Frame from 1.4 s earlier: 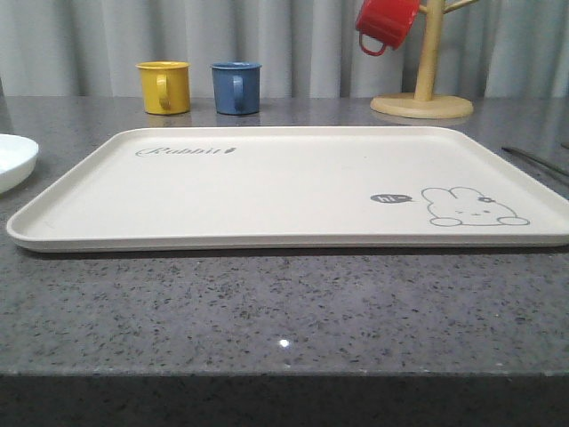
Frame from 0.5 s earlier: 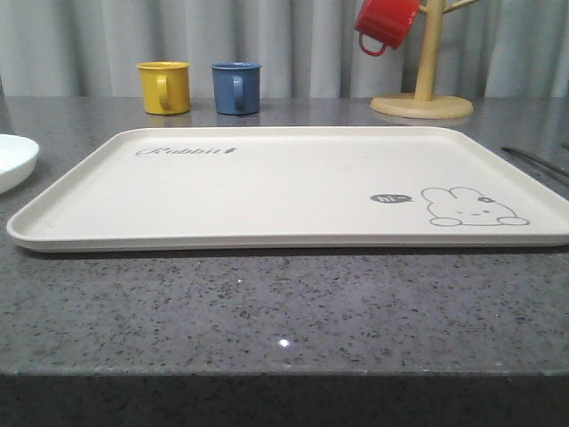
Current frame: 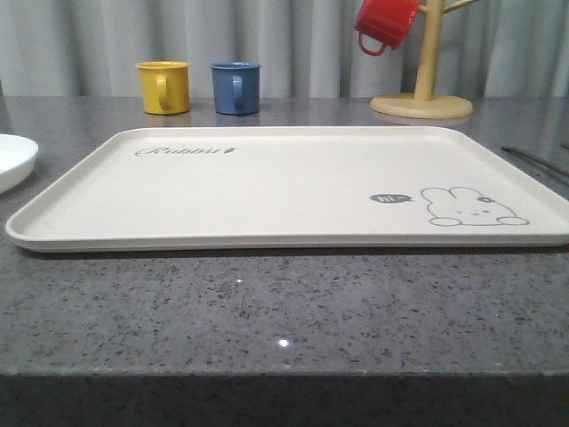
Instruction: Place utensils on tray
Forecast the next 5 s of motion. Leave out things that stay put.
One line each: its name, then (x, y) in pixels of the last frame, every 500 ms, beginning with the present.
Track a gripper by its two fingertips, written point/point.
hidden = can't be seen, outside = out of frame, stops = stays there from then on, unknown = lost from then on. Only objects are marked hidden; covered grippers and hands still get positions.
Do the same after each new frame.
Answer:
white plate: (12, 162) (12, 162) (12, 162) (12, 162) (12, 162) (12, 162) (12, 162) (11, 147) (72, 80) (190, 117) (197, 166)
robot's left gripper: outside outside outside outside outside outside outside outside (35, 46)/(37, 46) (233, 104)/(235, 104) (255, 182)/(257, 183)

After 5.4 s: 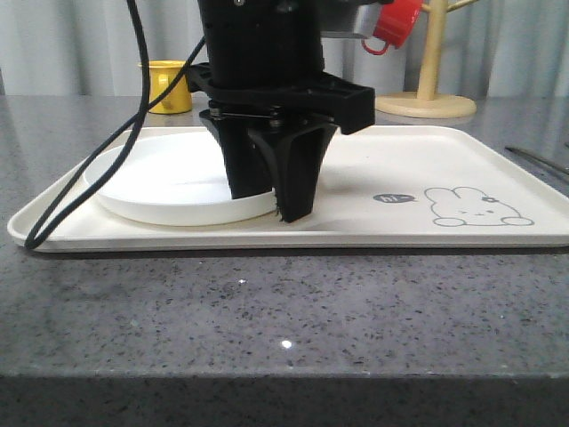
metal fork: (548, 165) (548, 165) (548, 165) (548, 165) (548, 165) (548, 165) (548, 165) (548, 165) (548, 165) (547, 151) (506, 134)
robot's left gripper: (253, 202)/(278, 215) (213, 16)/(225, 18) outside outside outside stops
robot's right gripper: outside outside outside outside outside outside outside outside (539, 159)/outside (549, 182)/(557, 183) (525, 88)/(533, 88)

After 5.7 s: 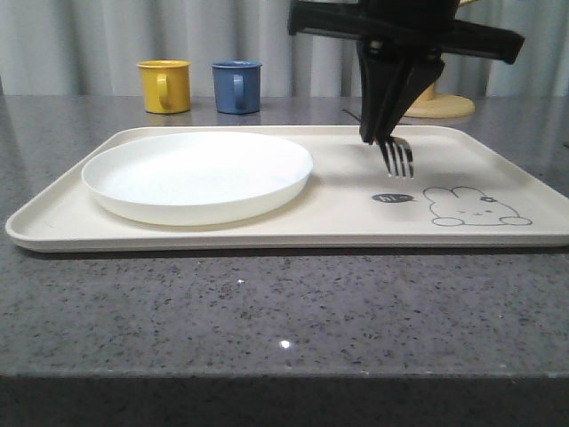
metal fork: (384, 140) (356, 179) stops
pair of metal chopsticks: (566, 145) (566, 145) (566, 145) (566, 145) (566, 145) (566, 145) (561, 135) (542, 96) (481, 114) (417, 185) (414, 185)
robot's right gripper: (353, 140)/(361, 141) (329, 182)/(336, 183) (319, 167)/(357, 173) (495, 42)/(535, 42) outside outside outside outside (466, 130)/(486, 130) (400, 201)/(418, 202) (395, 182)/(429, 184)

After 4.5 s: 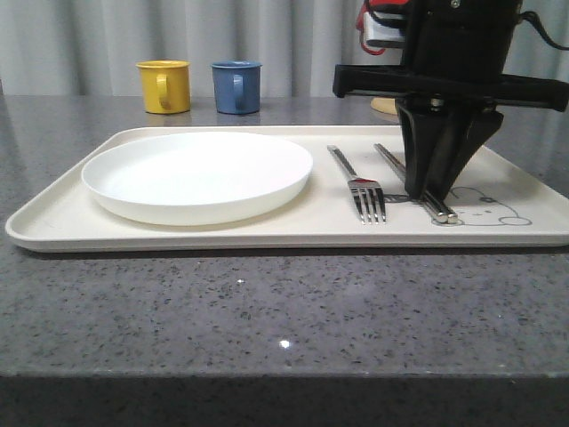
metal spoon: hidden hidden hidden hidden hidden hidden hidden (535, 85) (509, 144) (498, 172) (496, 176)
robot's right gripper: (400, 199)/(419, 200) (395, 187)/(428, 188) (533, 72)/outside outside outside outside outside (532, 78)/(540, 79) (470, 141)/(478, 141) (463, 176)/(471, 176) (462, 176)/(470, 176)

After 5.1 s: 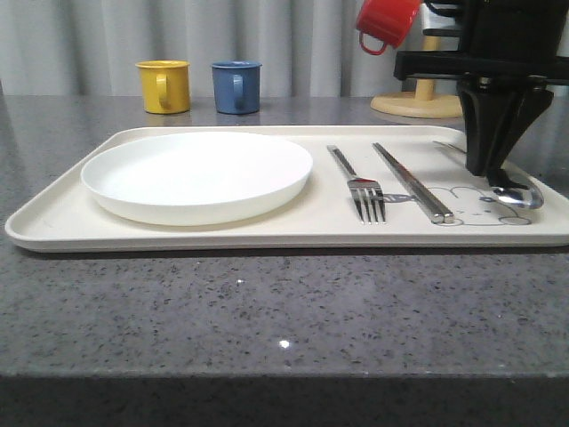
robot's right gripper: (462, 176)/(470, 176) (450, 175)/(480, 177) (441, 54)/(474, 58) outside outside outside stops

